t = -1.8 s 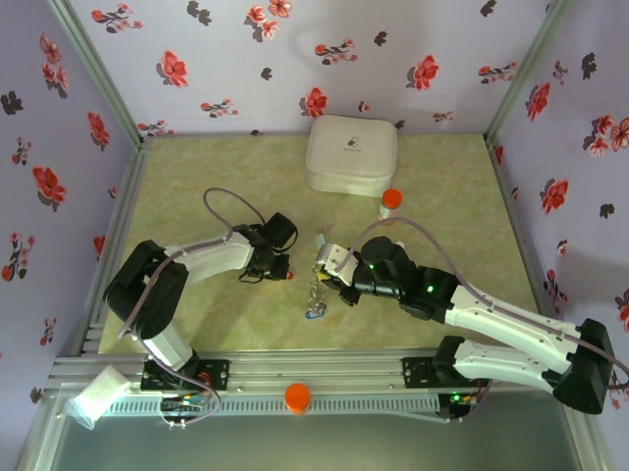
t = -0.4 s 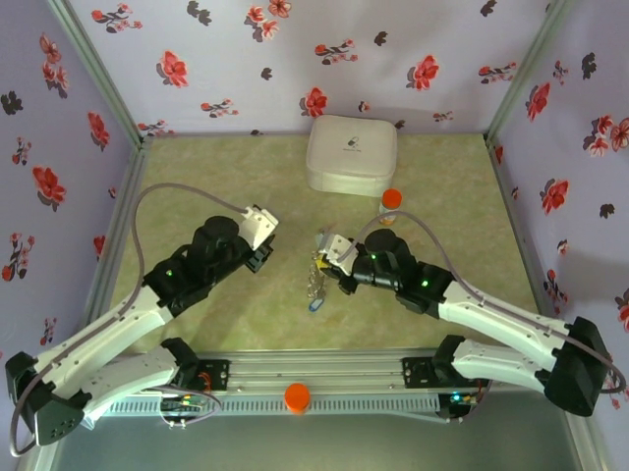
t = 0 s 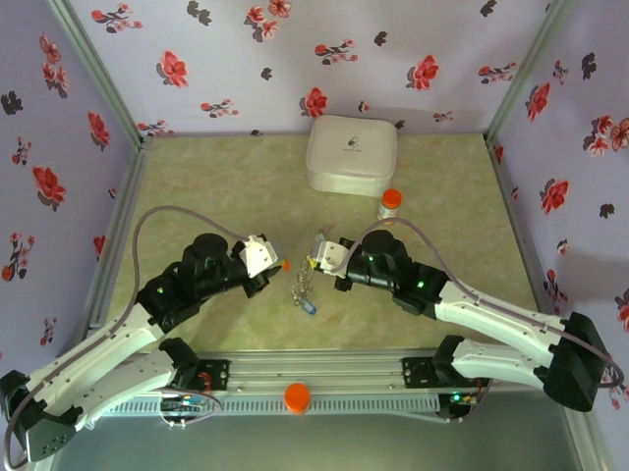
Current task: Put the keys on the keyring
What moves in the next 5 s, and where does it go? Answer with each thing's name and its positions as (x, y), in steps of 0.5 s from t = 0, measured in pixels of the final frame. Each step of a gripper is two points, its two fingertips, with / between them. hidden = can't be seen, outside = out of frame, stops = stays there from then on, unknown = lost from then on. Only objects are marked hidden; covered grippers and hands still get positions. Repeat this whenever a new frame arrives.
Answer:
key with red tag: (285, 264) (296, 271) (298, 272) (299, 274) (300, 273) (300, 271) stops
key with blue tag: (308, 306) (313, 303) (311, 293) (309, 293) (306, 292) (301, 290) stops
robot's left gripper: (284, 257)/(284, 257) (297, 266)/(297, 266) (299, 267)/(299, 267) (298, 265)/(298, 265) (298, 266)/(298, 266) (298, 264)/(298, 264) stops

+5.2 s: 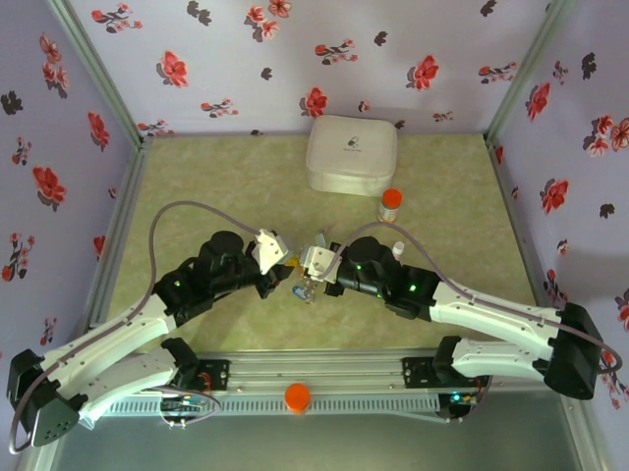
large metal keyring plate: (308, 279) (308, 278) (294, 291) (288, 290) (285, 289) stops
key with red tag: (301, 268) (301, 267) (299, 265) (293, 262) (291, 264) (298, 273) (313, 288) (317, 291) hidden hidden (368, 307)
key with blue tag: (299, 292) (299, 292) (323, 296) stops
robot's left gripper: (296, 260)/(296, 260) (295, 259)/(295, 259) (290, 257)/(290, 257) (289, 257)/(289, 257) (282, 251)/(282, 251) (290, 261)/(290, 261) (310, 280)/(310, 280) (313, 289)/(313, 289) (313, 290)/(313, 290) (270, 238)/(298, 261) (238, 245)/(273, 249)
robot's right gripper: (305, 262)/(305, 262) (304, 261)/(304, 261) (304, 259)/(304, 259) (308, 261)/(308, 261) (315, 274)/(318, 271) (323, 286)/(330, 283) (329, 289)/(335, 278) (319, 294)/(322, 283) (317, 291)/(317, 291) (354, 285)/(354, 285) (355, 293)/(372, 293)

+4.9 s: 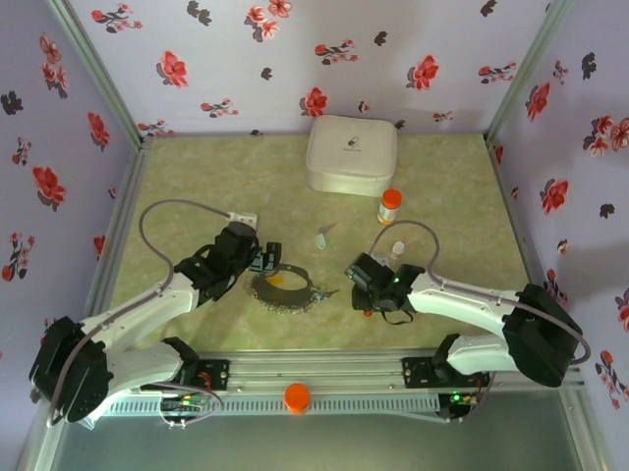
large metal keyring plate: (283, 288) (283, 288) (283, 288) (282, 288) (282, 288) (282, 288) (282, 288) (285, 285) (291, 280) (303, 291) (298, 287)
key with yellow tag: (275, 280) (275, 280) (275, 280) (275, 280) (275, 280) (275, 280) (275, 280) hidden hidden hidden (303, 289)
robot's left gripper: (239, 241)/(274, 246) (239, 246)/(273, 249) (238, 247)/(272, 249) (237, 247)/(271, 248) (237, 247)/(271, 248) (236, 248)/(270, 249) (236, 248)/(270, 249) (234, 240)/(267, 244) (258, 240)/(269, 251) (284, 264)/(286, 271) (288, 268)/(291, 279)
robot's right gripper: (360, 298)/(375, 299) (320, 306)/(333, 303) (311, 305)/(321, 302) (311, 302)/(319, 299) (314, 305)/(325, 301) (312, 299)/(316, 298) (313, 297)/(313, 297) (309, 289)/(309, 289) (299, 266)/(300, 266) (297, 269)/(297, 269) (296, 270)/(296, 270)

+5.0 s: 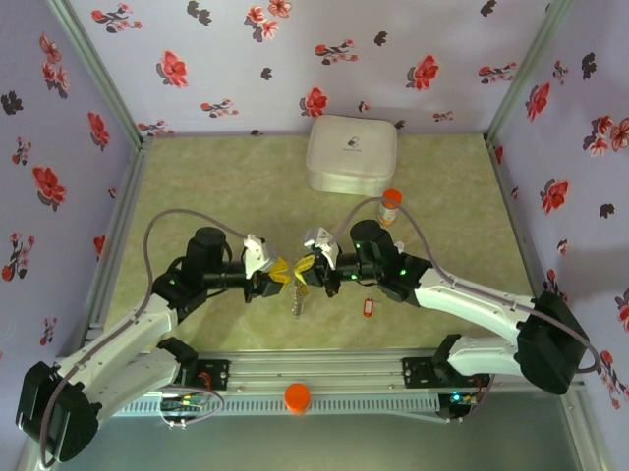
key with yellow tag: (303, 289) (303, 289) (304, 287) (298, 285) (282, 287) (278, 287) stops
robot's left gripper: (288, 268)/(291, 279) (288, 266)/(292, 282) (282, 265)/(288, 278) (273, 254)/(283, 264) (273, 248)/(284, 255) (272, 251)/(284, 256) (272, 244)/(285, 249) stops
robot's right gripper: (296, 270)/(296, 270) (295, 268)/(295, 268) (296, 263)/(296, 263) (316, 259)/(317, 259) (323, 277)/(323, 277) (325, 276)/(336, 275) (329, 288)/(338, 294) (324, 288)/(329, 295) (326, 288)/(326, 288) (328, 285)/(329, 286) (328, 283)/(332, 289)

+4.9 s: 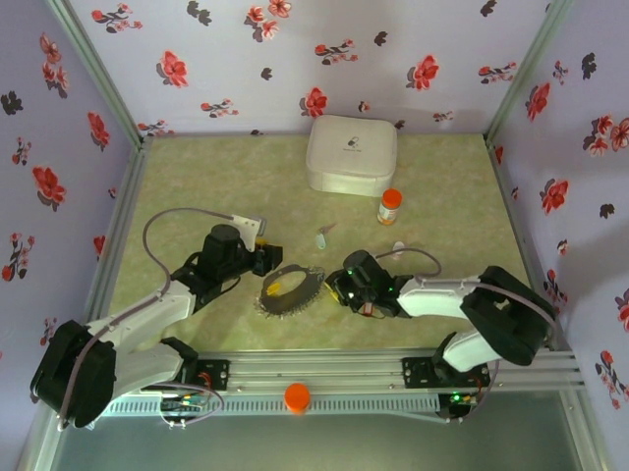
large metal keyring plate: (290, 290) (290, 291) (290, 291) (293, 286) (301, 273) (307, 265) (308, 277) stops
key with yellow tag: (273, 288) (273, 289) (273, 289) (280, 286) (297, 276) (309, 270) (302, 277) (301, 281) (306, 280) (311, 280) (316, 283)
robot's left gripper: (268, 243)/(282, 248) (269, 244)/(282, 248) (268, 246)/(281, 250) (258, 234)/(272, 238) (229, 215)/(248, 219) (262, 225)/(275, 235) (301, 256)/(307, 263) (309, 261)/(312, 265) (306, 269)/(309, 274) (304, 267)/(308, 273) (297, 260)/(300, 266)
robot's right gripper: (328, 283)/(332, 289) (326, 285)/(329, 291) (324, 285)/(324, 285) (324, 276)/(324, 277) (316, 239)/(316, 239) (311, 251)/(311, 251) (314, 261)/(314, 261) (314, 262)/(314, 262) (313, 258)/(313, 258) (311, 258)/(311, 258) (308, 261)/(309, 261)

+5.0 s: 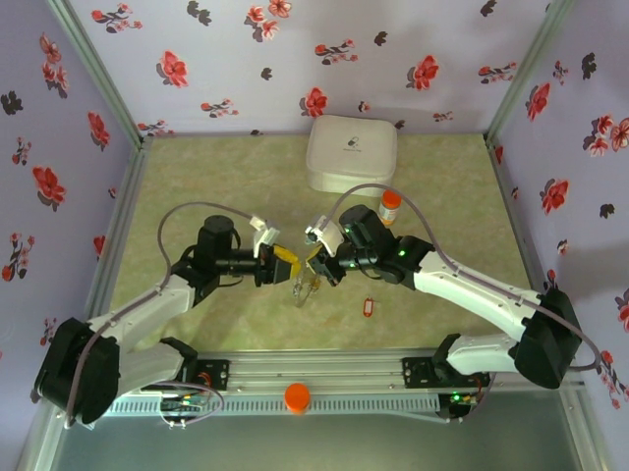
large metal keyring plate: (306, 281) (302, 281) (302, 278) (306, 281) (304, 285) (302, 290) (303, 292) stops
key with blue tag: (297, 288) (296, 290) (291, 287) (305, 296) (296, 296) (293, 300) (294, 304) (293, 306) stops
key with yellow tag: (316, 283) (313, 284) (310, 280) (305, 276) (309, 276) hidden hidden hidden (306, 267) stops
robot's left gripper: (297, 260)/(300, 266) (301, 264)/(302, 267) (303, 268)/(303, 268) (304, 282)/(306, 301) (282, 262)/(288, 277) (293, 268)/(296, 277) (303, 273)/(304, 277) (302, 278)/(302, 278) (303, 282)/(303, 282) (303, 284)/(303, 284) (288, 271)/(291, 281)
robot's right gripper: (308, 261)/(309, 261) (306, 262)/(306, 261) (307, 259)/(307, 259) (308, 263)/(308, 262) (307, 264)/(307, 264) (306, 271)/(306, 271) (304, 272)/(304, 272) (303, 279)/(306, 270) (316, 283)/(319, 273) (307, 286)/(307, 284) (308, 287)/(308, 287)

